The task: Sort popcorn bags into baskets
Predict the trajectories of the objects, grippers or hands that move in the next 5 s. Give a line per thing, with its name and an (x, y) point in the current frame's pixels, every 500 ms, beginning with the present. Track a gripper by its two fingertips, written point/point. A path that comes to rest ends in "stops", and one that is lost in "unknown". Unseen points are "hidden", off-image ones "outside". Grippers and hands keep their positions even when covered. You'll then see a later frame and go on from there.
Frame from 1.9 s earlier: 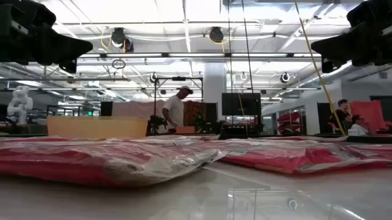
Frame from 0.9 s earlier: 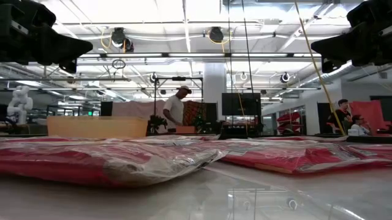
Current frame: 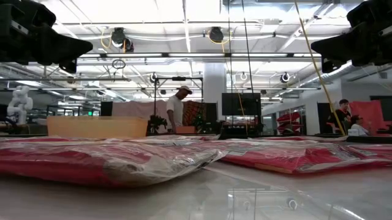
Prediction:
robot's left gripper: (92, 47)/(90, 46) (92, 47)/(90, 46) (92, 47)/(90, 46) (92, 47)/(90, 46) (92, 44)/(91, 43) (92, 44)/(91, 43) outside outside (110, 7)/(109, 5) (114, 65)/(113, 64) (111, 105)/(108, 107)
robot's right gripper: (314, 54)/(314, 55) (314, 54)/(314, 55) (314, 54)/(314, 55) (314, 54)/(314, 55) (314, 54)/(314, 55) (314, 54)/(314, 55) (314, 54)/(314, 54) (311, 36)/(311, 37) (313, 38)/(313, 39) outside (250, 20)/(250, 21)

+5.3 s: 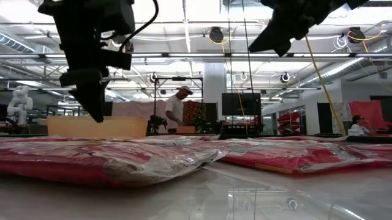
red popcorn bag: (153, 138) (152, 138) (151, 136) (156, 135) (159, 136) (160, 136) (162, 136) (164, 133) (168, 127) stops
robot's left gripper: (104, 117)/(101, 123) (101, 133)/(100, 144) (109, 141)/(108, 143) (126, 117)/(126, 117) (133, 93)/(133, 94) (106, 128)/(111, 132) (108, 145)/(113, 148) (123, 141)/(123, 141) (136, 115)/(136, 115) stops
robot's right gripper: (251, 48)/(251, 48) (252, 46)/(251, 49) (243, 40)/(242, 44) (226, 59)/(228, 62) (209, 72)/(213, 84) (211, 77)/(214, 89) (211, 75)/(212, 86) (202, 48)/(206, 64) (191, 67)/(200, 76) (182, 108)/(185, 117) (164, 112)/(170, 122)

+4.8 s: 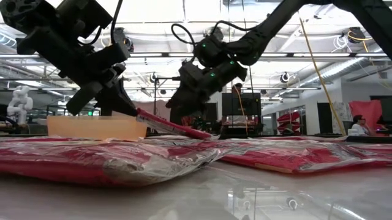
red popcorn bag: (169, 125) (169, 125) (169, 124) (173, 120) (175, 117) (177, 109) (190, 86) (191, 67) (191, 60) (192, 66) (186, 77)
robot's left gripper: (137, 114)/(137, 114) (137, 114)/(137, 114) (137, 112)/(137, 112) (148, 98)/(148, 98) (147, 97)/(147, 97) (147, 84)/(149, 86) (145, 76)/(153, 68) (172, 62)/(176, 48) (180, 48)/(180, 45) (189, 59)/(192, 49) (181, 53)/(181, 53)
robot's right gripper: (166, 105)/(172, 115) (164, 116)/(168, 124) (171, 111)/(173, 116) (178, 112)/(178, 122) (182, 112)/(181, 115) (188, 106)/(188, 106) (206, 77)/(206, 77) (210, 67)/(210, 67) (209, 59)/(209, 59) (209, 64)/(209, 64) (210, 70)/(211, 71)

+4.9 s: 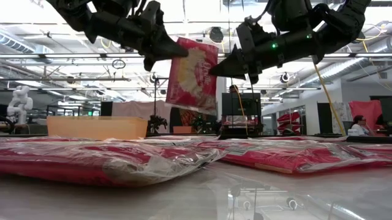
red popcorn bag: (193, 76) (159, 83) (126, 90) (98, 100) (95, 111) hidden hidden hidden hidden (120, 125) (131, 91)
robot's left gripper: (186, 54)/(186, 54) (137, 41)/(137, 41) (114, 69)/(115, 69) (105, 88)/(105, 88) (101, 104)/(102, 104) (97, 105)/(100, 105) (104, 103)/(109, 103) (119, 123)/(121, 123) (122, 127)/(129, 129) (129, 133)/(129, 133) (133, 73)/(134, 73)
robot's right gripper: (210, 71)/(211, 71) (215, 80)/(219, 84) (226, 81)/(226, 85) (233, 90)/(233, 93) (234, 89)/(234, 93) (234, 89)/(234, 93) (233, 88)/(233, 92) (232, 83)/(232, 89) (232, 86)/(232, 89) (232, 85)/(232, 89) (194, 42)/(199, 45)

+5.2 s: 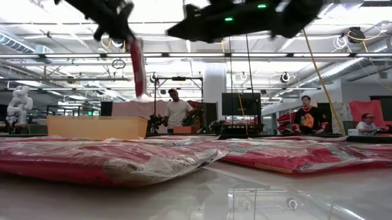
red popcorn bag: (138, 68) (149, 37) (150, 37) (159, 40) (145, 52) (127, 60) (127, 53) (127, 47) (116, 64) (99, 104) (97, 109)
robot's left gripper: (139, 40)/(139, 40) (155, 8)/(155, 8) (156, 7)/(157, 7) (159, 10)/(159, 10) (151, 21)/(153, 18) (124, 31)/(126, 24) (124, 42)/(118, 33) (125, 32)/(124, 31) (115, 53)/(115, 53) (104, 93)/(104, 93) (98, 100)/(100, 100)
robot's right gripper: (166, 33)/(176, 34) (142, 34)/(162, 35) (148, 41)/(152, 41) (150, 42)/(167, 43) (151, 51)/(152, 51) (141, 57)/(141, 57) (143, 49)/(143, 49) (146, 47)/(146, 48) (191, 64)/(192, 64) (195, 91)/(195, 88) (198, 96)/(199, 94)

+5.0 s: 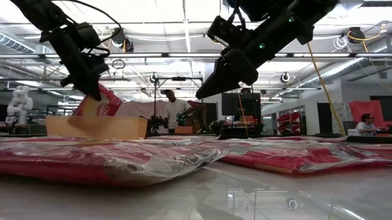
red popcorn bag: (97, 109) (100, 117) hidden hidden hidden hidden hidden hidden hidden hidden hidden
robot's left gripper: (98, 100)/(100, 100) (93, 106)/(99, 107) (101, 103)/(108, 104) (119, 126)/(120, 126) (116, 139)/(117, 139) (101, 134)/(102, 134) (105, 114)/(106, 115) (93, 125)/(94, 126) (109, 117)/(110, 118) (129, 72)/(130, 71) (130, 49)/(130, 48)
robot's right gripper: (198, 96)/(199, 94) (196, 93)/(197, 91) (195, 93)/(196, 91) (190, 84)/(192, 85) (191, 85)/(192, 86) (197, 94)/(198, 94) (198, 94)/(200, 96) (193, 80)/(194, 83) (193, 81)/(194, 83) (192, 79)/(195, 84) (208, 64)/(213, 74)

